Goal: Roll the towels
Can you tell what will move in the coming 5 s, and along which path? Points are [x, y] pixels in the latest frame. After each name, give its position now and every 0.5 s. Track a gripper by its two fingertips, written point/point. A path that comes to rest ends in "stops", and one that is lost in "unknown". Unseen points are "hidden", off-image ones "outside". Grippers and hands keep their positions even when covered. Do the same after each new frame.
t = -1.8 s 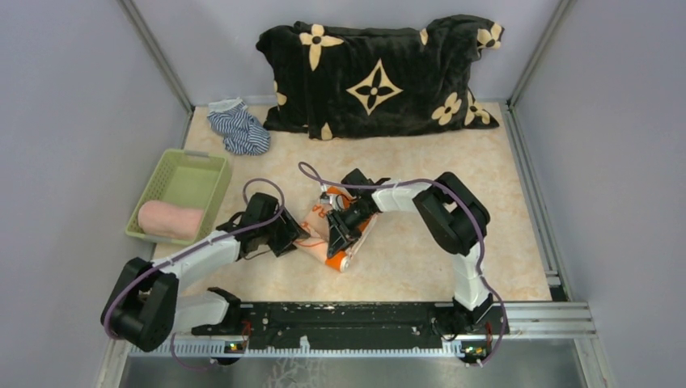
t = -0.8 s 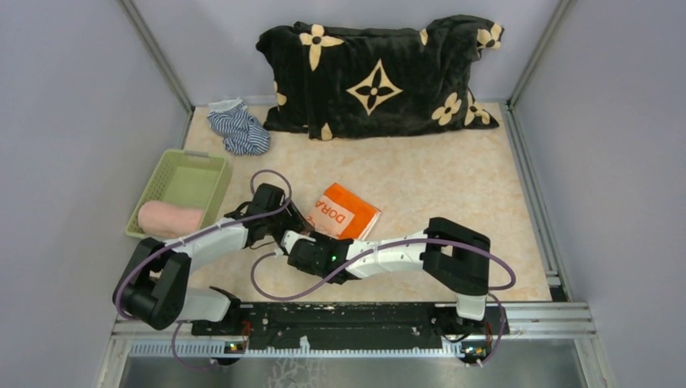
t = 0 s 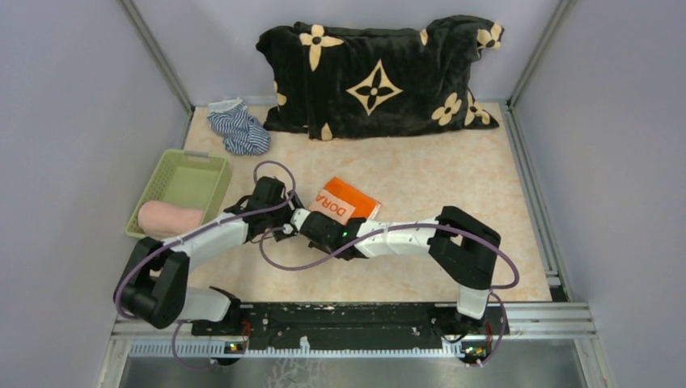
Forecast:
orange and peach towel: [338, 218] [328, 229] [327, 231] [327, 230] [326, 230] [327, 229] [321, 228] [318, 234] stops
robot's left gripper: [296, 232]/[314, 221] [279, 240]/[297, 227] [287, 247]/[304, 233] [295, 240]/[309, 228] [296, 239]/[311, 227] [297, 236]/[313, 223] [276, 223]/[293, 208] [282, 241]/[297, 225] [288, 238]/[301, 224] stops
robot's right gripper: [334, 242]/[335, 241] [323, 251]/[324, 250] [325, 250]/[325, 250] [329, 243]/[339, 237] [320, 258]/[330, 238] [330, 249]/[335, 239] [330, 242]/[333, 238] [325, 248]/[327, 247] [327, 245]/[336, 242] [322, 250]/[334, 229] [329, 251]/[336, 235]

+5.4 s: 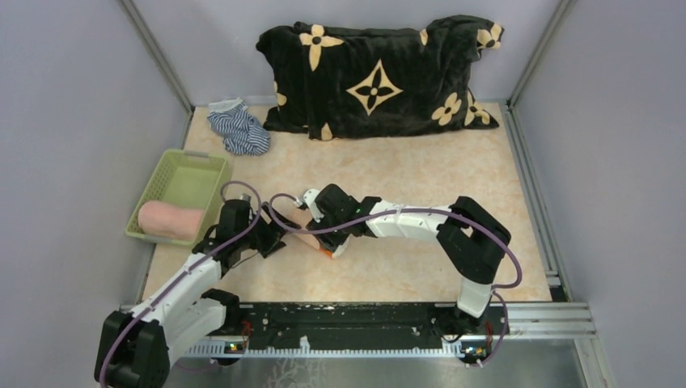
orange and peach towel: [315, 232] [311, 236] [308, 239] [306, 233] [247, 170] [196, 158] [186, 183] [182, 193] stops
robot's left gripper: [286, 242]/[300, 227] [300, 251]/[311, 234] [309, 247]/[318, 232] [307, 237]/[313, 227] [253, 177]/[256, 165] [197, 161]/[200, 147] [188, 187]/[191, 173] [189, 204]/[194, 187] [186, 208]/[193, 187] [176, 207]/[185, 182] [170, 197]/[183, 170]
robot's right gripper: [323, 247]/[331, 237] [313, 253]/[322, 247] [310, 254]/[318, 250] [315, 246]/[328, 239] [347, 219]/[368, 207] [361, 213]/[387, 202] [364, 212]/[390, 200] [365, 214]/[391, 203] [364, 213]/[390, 202] [364, 211]/[390, 199] [373, 208]/[401, 197]

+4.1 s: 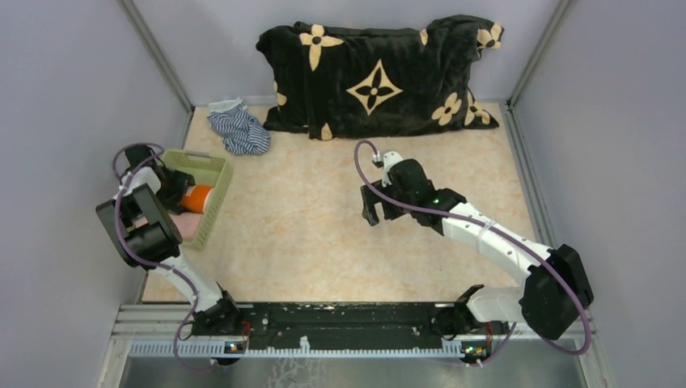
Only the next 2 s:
robot's left gripper: [185, 209]/[193, 187] [174, 205]/[183, 179] [169, 191]/[186, 166] [199, 177]/[231, 166] [190, 200]/[221, 186]
robot's right gripper: [364, 213]/[390, 201] [364, 211]/[391, 199] [380, 204]/[410, 194] [430, 168]/[469, 172] [451, 170]/[491, 178]

